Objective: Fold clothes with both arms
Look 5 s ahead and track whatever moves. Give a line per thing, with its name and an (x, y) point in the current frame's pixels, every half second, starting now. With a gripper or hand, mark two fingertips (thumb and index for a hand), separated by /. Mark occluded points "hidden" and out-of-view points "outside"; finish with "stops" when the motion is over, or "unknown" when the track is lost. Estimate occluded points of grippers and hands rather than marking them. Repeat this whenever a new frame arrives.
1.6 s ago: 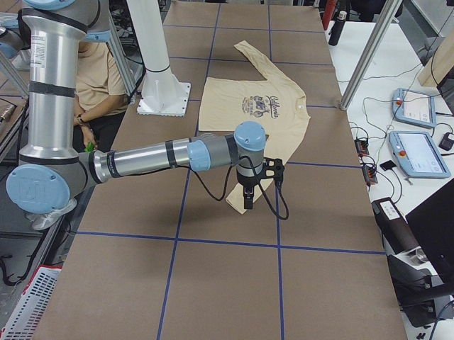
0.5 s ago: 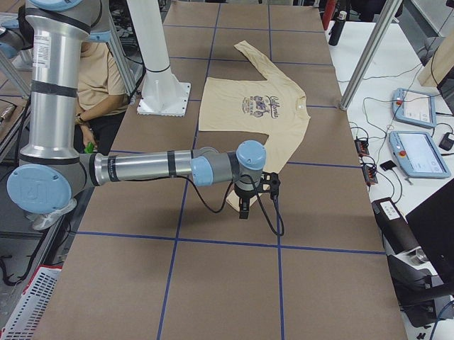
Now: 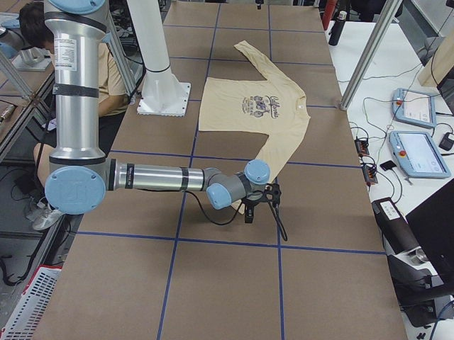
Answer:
cream long-sleeve shirt: (260, 113) (260, 113) (260, 113) (260, 113) (260, 113) (260, 112) (260, 109) (259, 105) (258, 102) stops
robot's right gripper: (248, 199)/(247, 219) (246, 201)/(245, 220) (245, 204)/(244, 221) (244, 206)/(243, 220) (244, 211)/(244, 211) (250, 189)/(250, 190) (278, 130)/(278, 131) (291, 95)/(291, 95) (288, 70)/(288, 71) (286, 62)/(286, 62) (284, 62)/(284, 62)

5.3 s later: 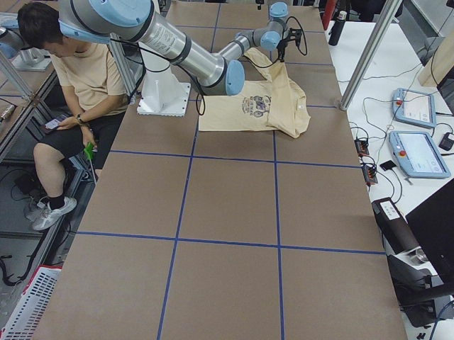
smartphone: (56, 122) (54, 123) (53, 123) (53, 124) (53, 125) (54, 127) (54, 129) (55, 131) hidden hidden hidden
robot's left gripper: (263, 5)/(260, 11) (264, 8)/(261, 13) (266, 9)/(262, 14) (260, 20)/(256, 24) (255, 26)/(251, 31) (252, 33)/(248, 37) (249, 37)/(246, 41) (246, 41)/(243, 43) stops
robot's right gripper: (282, 62)/(282, 62) (278, 63)/(278, 63) (276, 58)/(276, 61) (280, 40)/(277, 52) (280, 47)/(276, 61) (274, 70)/(269, 85) (272, 79)/(266, 94) (272, 80)/(266, 96) (272, 81)/(266, 97) stops

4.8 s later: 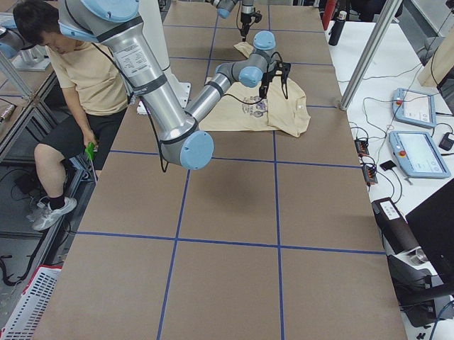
robot's left gripper: (244, 42)/(244, 42) (248, 42)/(248, 42) (259, 63)/(259, 63) (275, 80)/(275, 80) (277, 92)/(277, 92) (273, 97)/(273, 97) (267, 86)/(270, 88) (259, 65)/(260, 65) (263, 58)/(263, 59) stops
robot's right gripper: (270, 83)/(265, 98) (269, 91)/(264, 106) (273, 117)/(267, 133) (272, 152)/(269, 169) (270, 161)/(269, 179) (271, 161)/(269, 179) (266, 148)/(262, 165) (247, 119)/(239, 134) (219, 116)/(209, 130) (209, 121)/(199, 133) (208, 121)/(198, 132)

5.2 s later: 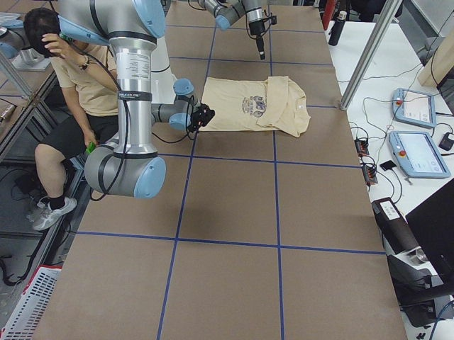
hand on the right: (51, 50)/(43, 38) outside outside outside outside outside outside (55, 23)/(45, 17) outside outside outside
robot's left gripper: (263, 59)/(263, 60) (263, 59)/(263, 61) (263, 60)/(263, 61) (263, 60)/(263, 61) (263, 60)/(263, 61) (263, 60)/(263, 61) (263, 60)/(263, 62) (263, 60)/(262, 62) (263, 60)/(262, 62) (262, 60)/(262, 62) (251, 65)/(253, 68)
robot's right gripper: (208, 121)/(198, 132) (207, 124)/(199, 133) (206, 124)/(201, 131) (205, 126)/(202, 129) (204, 128)/(204, 128) (205, 127)/(199, 133) (205, 125)/(197, 134) (204, 124)/(196, 133) stops

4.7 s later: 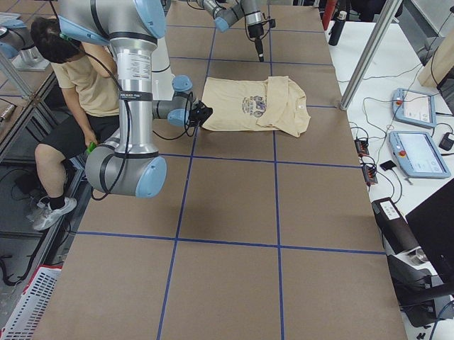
robot's left gripper: (262, 61)/(262, 62) (244, 67)/(247, 70) (224, 72)/(226, 77) (214, 74)/(215, 78) (208, 76)/(210, 80) (208, 77)/(210, 80) (208, 78)/(209, 80) (208, 79)/(208, 79) (205, 73)/(205, 73) (201, 64)/(201, 64) (212, 55)/(212, 55)
robot's right gripper: (201, 126)/(201, 126) (201, 125)/(201, 126) (201, 125)/(201, 125) (201, 124)/(201, 124) (201, 124)/(201, 124) (201, 124)/(201, 124) (201, 124)/(201, 124) (201, 124)/(201, 124) (201, 119)/(200, 120) (194, 110)/(194, 110) (208, 108)/(208, 108)

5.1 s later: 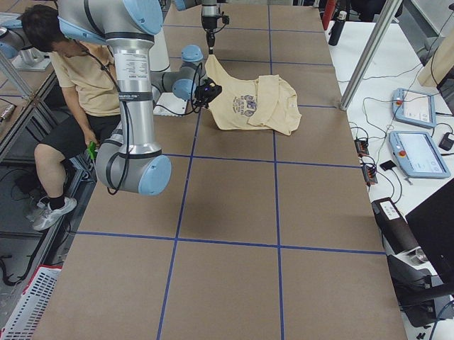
cream long-sleeve shirt: (253, 101) (259, 102) (265, 103) (269, 104) (271, 104) stops
hand on the right: (65, 45)/(57, 48) (68, 61)/(61, 64) (72, 77)/(65, 80) (73, 83)/(67, 87) (73, 81)/(67, 84) (73, 80)/(67, 83) (78, 89)/(73, 93) (87, 107)/(83, 112) (96, 125)/(94, 132) stops
robot's left gripper: (216, 55)/(216, 55) (248, 55)/(248, 55) (266, 58)/(266, 58) (278, 62)/(278, 62) (284, 67)/(284, 67) (289, 71)/(289, 71) stops
robot's right gripper: (212, 107)/(212, 107) (248, 111)/(248, 112) (267, 114)/(266, 114) (280, 118)/(280, 118) (286, 124)/(286, 124) (289, 124)/(288, 125) (291, 125)/(291, 126) (291, 126)/(291, 127) stops

